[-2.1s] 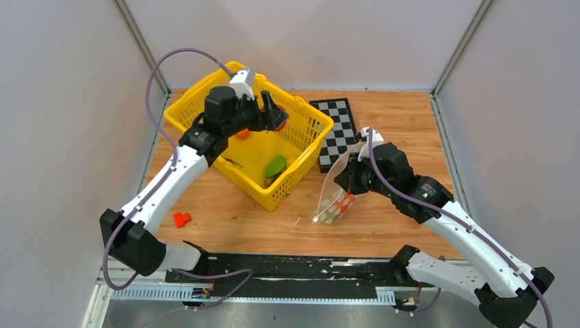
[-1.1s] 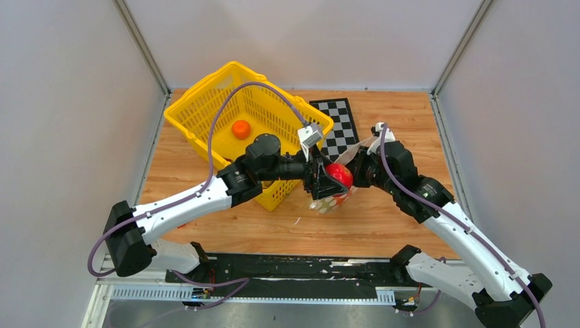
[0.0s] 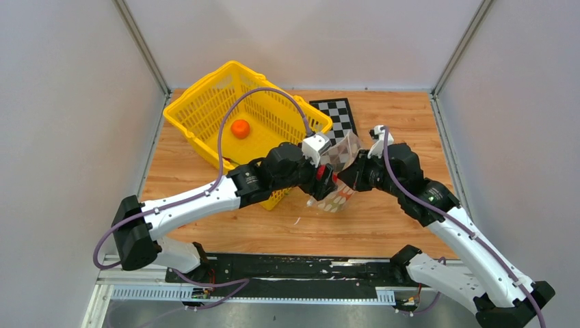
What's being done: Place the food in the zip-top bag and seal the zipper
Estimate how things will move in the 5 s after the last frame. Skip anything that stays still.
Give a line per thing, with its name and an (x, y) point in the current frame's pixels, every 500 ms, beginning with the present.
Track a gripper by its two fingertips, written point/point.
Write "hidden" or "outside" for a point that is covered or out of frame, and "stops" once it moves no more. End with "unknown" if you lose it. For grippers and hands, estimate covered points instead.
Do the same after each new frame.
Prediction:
red apple: (326, 175) (331, 175) (359, 202) (362, 202) (364, 201) (362, 197) (360, 198) stops
clear polka-dot zip-top bag: (338, 176) (339, 179) (347, 192) (350, 191) (353, 190) (352, 189) (350, 190) stops
robot's left gripper: (319, 170)/(335, 184) (319, 161)/(338, 174) (330, 155)/(348, 173) (307, 139)/(330, 156) (246, 119)/(274, 121) (230, 118)/(255, 118) (226, 127)/(249, 125) (231, 126)/(252, 122) (234, 132)/(251, 129) (234, 124)/(252, 121) (242, 126)/(260, 125)
robot's right gripper: (338, 175)/(338, 175) (339, 173)/(340, 173) (347, 177)/(348, 178) (353, 174)/(354, 174) (353, 175)/(354, 175) (353, 176)/(353, 176) (351, 178)/(352, 179) stops

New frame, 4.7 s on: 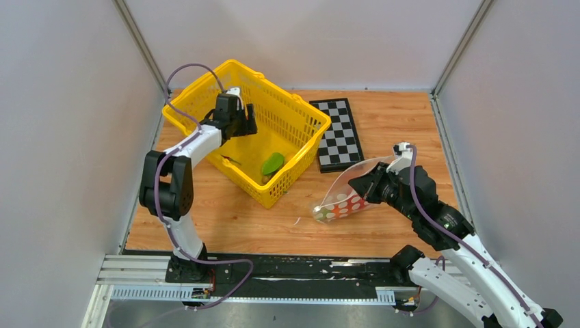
red apple: (359, 197) (354, 197) (349, 198) (348, 198) (350, 198) (357, 202) (355, 209) (356, 211) (355, 210) (348, 210) (346, 209)
orange fruit: hidden hidden (269, 123) (314, 168) (339, 192) (331, 177) (338, 169) (338, 171) (336, 175) (331, 184) (329, 186)
clear polka-dot zip-top bag: (349, 190) (345, 191) (341, 191) (340, 191) (340, 191) (345, 188) (339, 196) (339, 198) (338, 198) (334, 201) (333, 201)
robot's left gripper: (237, 130)/(255, 128) (242, 112)/(260, 114) (267, 120)/(279, 131) (319, 165)/(321, 185) (339, 189)/(344, 208) (325, 173)/(337, 190) (334, 166)/(346, 183) (336, 169)/(347, 187) (326, 167)/(339, 186) (327, 173)/(333, 196) (328, 186)/(327, 210)
robot's right gripper: (350, 181)/(350, 181) (346, 182)/(347, 182) (341, 181)/(341, 182) (340, 180)/(340, 180) (341, 179)/(341, 179) (344, 180)/(345, 180) (340, 185)/(341, 185) (340, 187)/(341, 186) (339, 184)/(339, 184) (333, 195)/(333, 194) (334, 203)/(334, 202)

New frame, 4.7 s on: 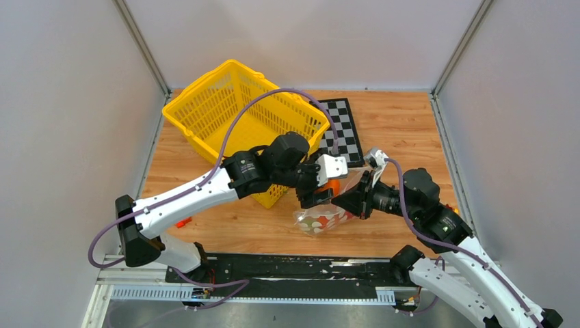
red apple: (345, 210) (346, 209) (346, 207) (347, 206) (351, 208) (354, 211) (354, 209) (354, 209) (353, 211) (352, 215) (324, 194)
orange fruit: (329, 188) (329, 184) (330, 180) (330, 176) (334, 177) (337, 177) (333, 176) (330, 178) (326, 176) (318, 170) (301, 167)
robot's left gripper: (327, 179)/(330, 203) (321, 186)/(322, 210) (323, 178)/(329, 201) (331, 169)/(340, 192) (340, 178)/(347, 194) (337, 179)/(346, 190) (330, 179)/(342, 191) (323, 179)/(338, 192) (323, 176)/(338, 191) (313, 167)/(330, 179) (292, 162)/(310, 175)
robot's right gripper: (332, 198)/(332, 198) (340, 192)/(341, 191) (342, 182)/(343, 182) (342, 187)/(343, 187) (340, 188)/(340, 187) (340, 189)/(341, 189) (341, 187)/(342, 187) (337, 188)/(337, 187) (333, 187)/(334, 186) (329, 193)/(330, 193) (327, 194)/(328, 194)

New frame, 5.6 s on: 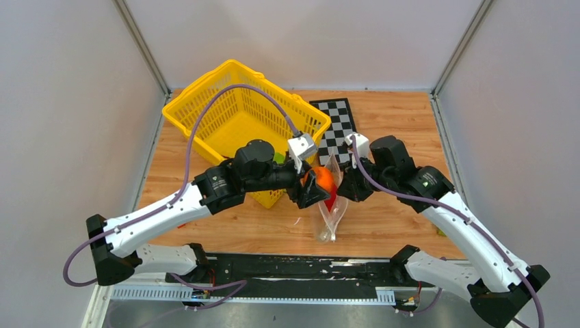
red apple: (328, 195) (333, 198) (333, 201) (331, 201) (328, 198) (330, 196) (336, 193) (360, 182) (349, 185) (340, 185) (338, 186)
orange fruit: (321, 180) (335, 190) (327, 185) (325, 188) (321, 210) (321, 215) (326, 213) (351, 201) (342, 203) (338, 205) (337, 205)
clear polka-dot zip-top bag: (331, 199) (332, 204) (331, 205) (328, 205) (327, 202) (328, 200) (333, 197) (351, 189) (344, 190) (336, 191) (334, 191)
robot's left gripper: (319, 176)/(330, 195) (334, 188)/(342, 206) (323, 181)/(335, 198) (320, 178)/(335, 197) (311, 173)/(328, 192) (302, 184)/(322, 196) (323, 187)/(323, 187) (333, 177)/(333, 177) (314, 166)/(334, 181) (272, 122)/(297, 135) (256, 144)/(276, 152)
robot's right gripper: (338, 192)/(339, 191) (339, 192)/(340, 191) (340, 192)/(342, 191) (336, 191)/(338, 190) (339, 188)/(340, 188) (335, 187)/(335, 186) (350, 185)/(350, 185) (363, 182)/(364, 182) (351, 175)/(352, 175) (347, 176)/(348, 176) (346, 177)/(347, 177)

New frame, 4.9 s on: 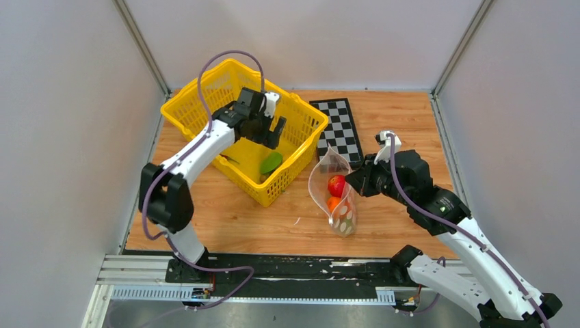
green star fruit: (271, 163) (270, 164) (264, 161) hidden (313, 138) (324, 159) (327, 192) (331, 193) stops
robot's left gripper: (255, 135)/(277, 144) (260, 158)/(279, 165) (259, 162)/(271, 167) (263, 134)/(276, 139) (310, 148)/(321, 156) (321, 170)/(331, 175) (325, 173)/(342, 183) (314, 161)/(334, 174) (266, 122)/(293, 131) (268, 145)/(290, 149) (278, 154)/(298, 156)

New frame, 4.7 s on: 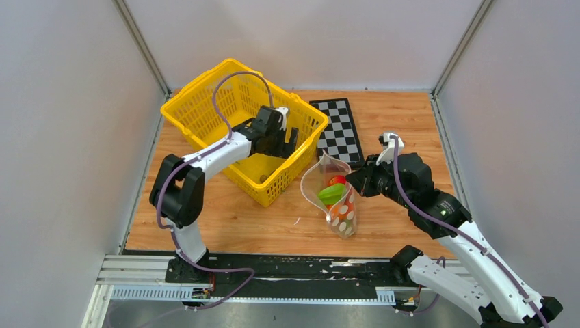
small yellow fruit: hidden hidden hidden hidden (288, 129) (295, 137) (309, 154) (323, 170) (331, 189) (338, 209) (343, 224)
robot's left gripper: (273, 152)/(294, 155) (277, 161)/(295, 162) (278, 162)/(292, 162) (270, 146)/(285, 147) (265, 129)/(281, 130) (317, 162)/(327, 174) (324, 177)/(333, 191) (324, 177)/(337, 194) (321, 169)/(335, 188) (281, 134)/(304, 148) (258, 145)/(281, 150)

